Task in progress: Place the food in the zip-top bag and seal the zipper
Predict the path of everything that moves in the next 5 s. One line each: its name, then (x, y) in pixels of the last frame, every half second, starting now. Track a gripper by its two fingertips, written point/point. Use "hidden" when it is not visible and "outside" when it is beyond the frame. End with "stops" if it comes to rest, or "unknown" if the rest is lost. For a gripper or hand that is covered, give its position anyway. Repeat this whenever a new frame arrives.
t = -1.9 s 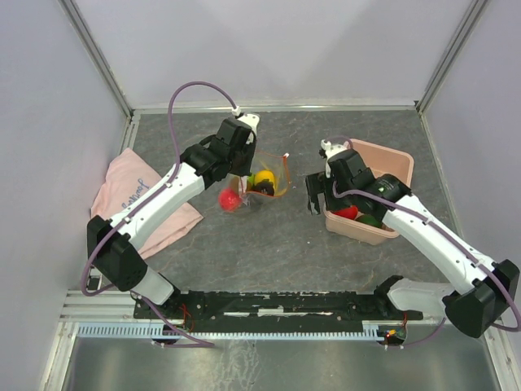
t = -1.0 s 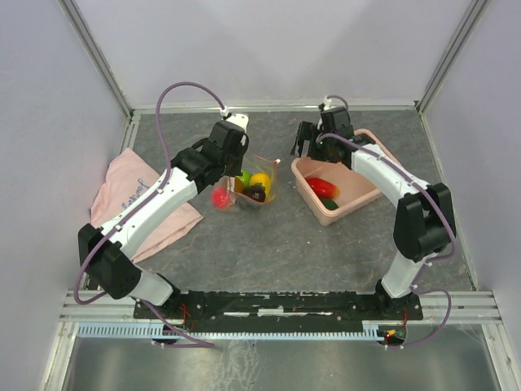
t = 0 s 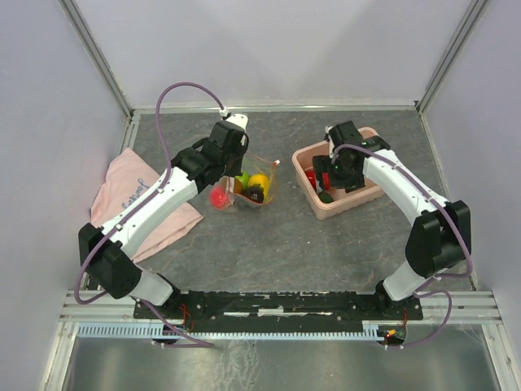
pink plastic bin: (344, 173) (330, 190) (329, 190) (324, 182) (326, 178) stops
red-orange mango: (322, 179) (305, 189) (310, 191) (307, 186) (311, 184) (314, 184) (315, 185) (316, 184) (313, 178) (281, 163) (255, 158)
dark green avocado: (324, 196) (300, 206) (296, 206) (295, 201) (296, 196) stops
robot's right gripper: (318, 194)/(344, 191) (286, 205)/(310, 200) (298, 197)/(319, 184) (294, 192)/(313, 179) (301, 186)/(317, 180) (303, 186)/(322, 181) (298, 181)/(315, 174) (299, 179)/(315, 174) (299, 167)/(316, 161) (264, 159)/(276, 148) (238, 163)/(244, 146)

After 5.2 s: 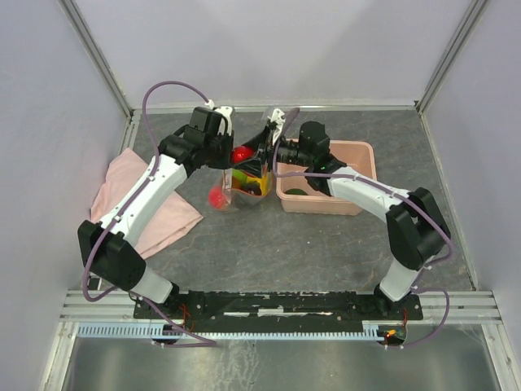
pink plastic bin: (326, 177) (326, 177) (326, 177) (326, 177) (326, 177) (325, 185) (322, 207) (335, 205) (325, 178) (321, 177) (320, 177)
red-orange mango: (249, 159) (251, 169) (249, 167) (246, 169) (243, 169) (242, 168) stops
dark green avocado: (296, 195) (296, 195) (296, 195) (296, 195) (296, 195) (300, 206) (311, 240) (327, 240) (334, 203) (326, 198) (321, 198)
yellow lemon: (256, 181) (253, 178) (254, 176) (254, 175) (250, 176) stops
dark purple fruit: (252, 189) (246, 191) (246, 191) (245, 189) (243, 188) (241, 187) stops
brown kiwi: (231, 184) (225, 185) (224, 185) (223, 185) (221, 184) stops
robot's left gripper: (234, 163)/(234, 163) (234, 164)/(234, 164) (234, 166)/(234, 166) (233, 165)/(233, 165) (227, 163)/(227, 163) (227, 161)/(227, 161) (225, 160)/(225, 160) stops
robot's right gripper: (235, 166)/(240, 149) (238, 175)/(244, 158) (238, 171)/(244, 153) (237, 166)/(248, 144) (276, 156)/(297, 139) (295, 195)/(317, 182) (322, 225)/(347, 215) (340, 195)/(367, 194) (294, 165)/(316, 158) (318, 187)/(344, 179) (349, 178)/(370, 174)

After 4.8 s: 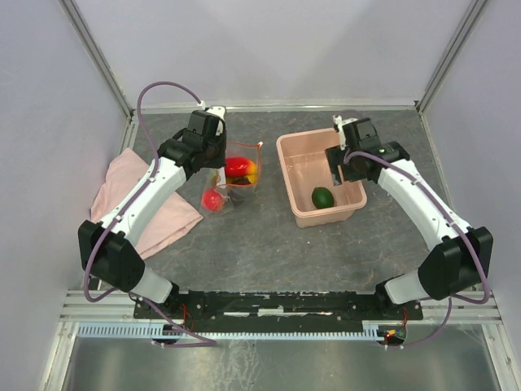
pink plastic bin: (321, 177) (319, 177) (326, 165) (326, 171) (328, 184) (332, 194) stops
dark green avocado: (322, 198) (320, 199) (326, 193) (324, 207) (319, 219) (317, 226) (317, 226) (317, 225) (320, 223) (328, 210) (328, 183)
robot's right gripper: (337, 180)/(360, 173) (349, 185)/(358, 183) (367, 161)/(369, 160) (360, 168)/(362, 167) (364, 195)/(368, 194) (361, 196)/(378, 192) (332, 201)/(351, 193) (314, 228)/(332, 218) (311, 229)/(327, 221) (316, 215)/(333, 208) (319, 187)/(338, 180)

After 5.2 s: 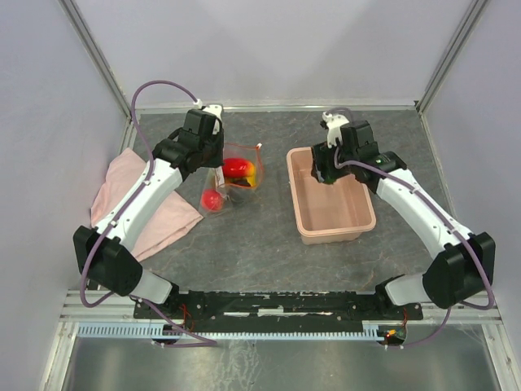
clear zip-top bag: (232, 177) (235, 178) (241, 177) (243, 177) (243, 176) (243, 176) (243, 175) (255, 169) (260, 177) (258, 179) (256, 180)
red-orange mango: (238, 167) (242, 169) (250, 170) (252, 168) (252, 167) (251, 166) (251, 167) (256, 157) (258, 162) (253, 164) (250, 166)
dark green avocado: (326, 173) (284, 143) (260, 149) (255, 166) (258, 177) (255, 180) (256, 180) (250, 185) (259, 199) stops
round red fruit: (212, 200) (213, 199) (218, 198) (223, 196) (222, 196) (221, 196) (221, 196) (249, 194) (250, 206) stops
yellow lemon: (246, 176) (250, 177) (258, 178) (261, 176) (261, 174) hidden hidden (279, 163) (270, 167) (265, 168) (262, 168)
dark purple fruit: (238, 187) (242, 188) (248, 188) (252, 187) hidden hidden hidden (260, 173) (265, 180) stops
brown kiwi: (218, 182) (221, 182) (228, 181) (232, 180) (231, 180) (230, 180) (230, 180) hidden hidden hidden hidden
robot's left gripper: (220, 158)/(220, 158) (227, 160)/(227, 160) (240, 156)/(240, 156) (242, 156)/(242, 156) (240, 159)/(240, 159) (238, 161)/(238, 161) (237, 162)/(237, 162) (243, 164)/(243, 164) (251, 174)/(252, 175) (221, 149)/(231, 150) (229, 135)/(240, 139)
robot's right gripper: (313, 173)/(332, 166) (272, 148)/(290, 143) (251, 154)/(267, 150) (245, 173)/(260, 168) (240, 175)/(257, 165) (260, 170)/(277, 160) (269, 172)/(277, 168) (267, 144)/(267, 144) (270, 146)/(270, 146) (267, 148)/(267, 148) (259, 147)/(259, 147)

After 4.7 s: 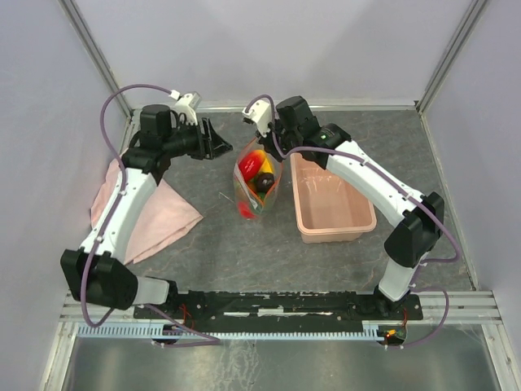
clear zip-top bag: (257, 179) (255, 180) (254, 182) (252, 182) (252, 182) (250, 183) (249, 184) (253, 184) (264, 187) (266, 197) (267, 194)
red-orange mango: (252, 165) (249, 166) (247, 168) (245, 169) (244, 170) (238, 173) (233, 176) (236, 178) (247, 187) (250, 207) (250, 201)
dark green avocado: (257, 202) (259, 201) (262, 200) (263, 200) (262, 200) (263, 198) (264, 197) (268, 196) (281, 193) (285, 195) (285, 195)
round red fruit: (247, 209) (248, 209) (249, 210) (249, 211) (248, 211) (249, 212) (250, 213) (258, 213) (284, 209) (293, 213) (291, 213)
yellow lemon: (265, 168) (261, 168) (258, 169) (256, 169) (256, 168) hidden hidden (245, 170) (253, 176) (252, 193) (253, 187)
light green apple: hidden hidden hidden (234, 191) (234, 191) (231, 195) (227, 199) (235, 200) (257, 207) (263, 222) (262, 218)
brown kiwi: hidden hidden hidden (242, 196) (242, 196) (242, 198) (241, 200) (247, 201) (268, 205) (278, 216) (277, 212)
robot's left gripper: (222, 146)/(233, 148) (233, 131)/(243, 137) (245, 149)/(251, 156) (225, 142)/(237, 144) (240, 152)/(249, 151) (242, 155)/(242, 155) (240, 158)/(240, 158) (237, 160)/(237, 160) (219, 151)/(227, 150) (204, 158)/(217, 159) (208, 179)/(220, 185)
robot's right gripper: (265, 149)/(265, 149) (258, 148)/(258, 148) (255, 149)/(255, 149) (256, 148)/(256, 148) (254, 149)/(254, 149) (249, 155)/(256, 145) (268, 175)/(286, 162) (275, 176)/(280, 174) (282, 166)/(282, 166) (285, 168)/(285, 168) (289, 165)/(289, 165)

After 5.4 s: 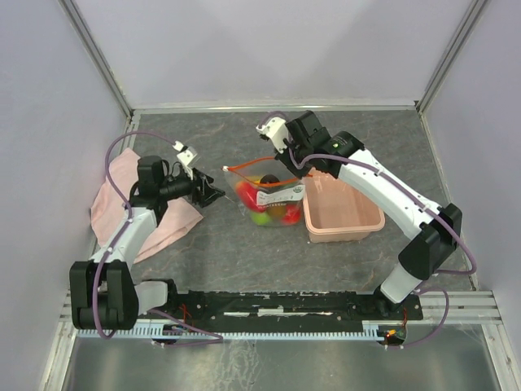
clear zip-top bag: (267, 192) (268, 193) (267, 194) (259, 198) (261, 205) (262, 207) (262, 207) (264, 206) (263, 203) stops
red-orange mango: (250, 195) (250, 197) (249, 199) (247, 203) (251, 209) (253, 211) (253, 211) (254, 211) (255, 204) stops
round red fruit: (290, 213) (290, 214) (287, 216) (278, 220) (281, 222) (283, 222) (283, 222) (283, 224) (282, 223) stops
yellow lemon: (253, 184) (253, 184) (249, 189) (236, 206) (238, 217) (240, 219) (240, 219) (239, 216) (239, 208) stops
light green apple: (260, 216) (260, 216) (257, 218) (253, 224) (258, 231) (261, 233) (261, 233) (259, 231) (257, 225) stops
dark purple fruit: (269, 184) (269, 184) (266, 185) (258, 191) (259, 196) (260, 198) (260, 198) (261, 196) (264, 192) stops
robot's left gripper: (214, 181)/(225, 192) (232, 175)/(237, 186) (235, 184)/(235, 184) (234, 184)/(234, 184) (240, 193)/(240, 193) (240, 196)/(240, 196) (240, 197)/(240, 197) (240, 192)/(241, 194) (247, 181)/(249, 190) (246, 175)/(248, 182) (247, 180)/(247, 180)
robot's right gripper: (291, 168)/(291, 168) (290, 169)/(290, 169) (293, 171)/(293, 171) (278, 174)/(283, 160) (250, 181)/(250, 162) (237, 192)/(233, 172) (240, 192)/(236, 180) (247, 186)/(247, 186) (252, 175)/(252, 175) (250, 172)/(250, 172) (251, 178)/(252, 173)

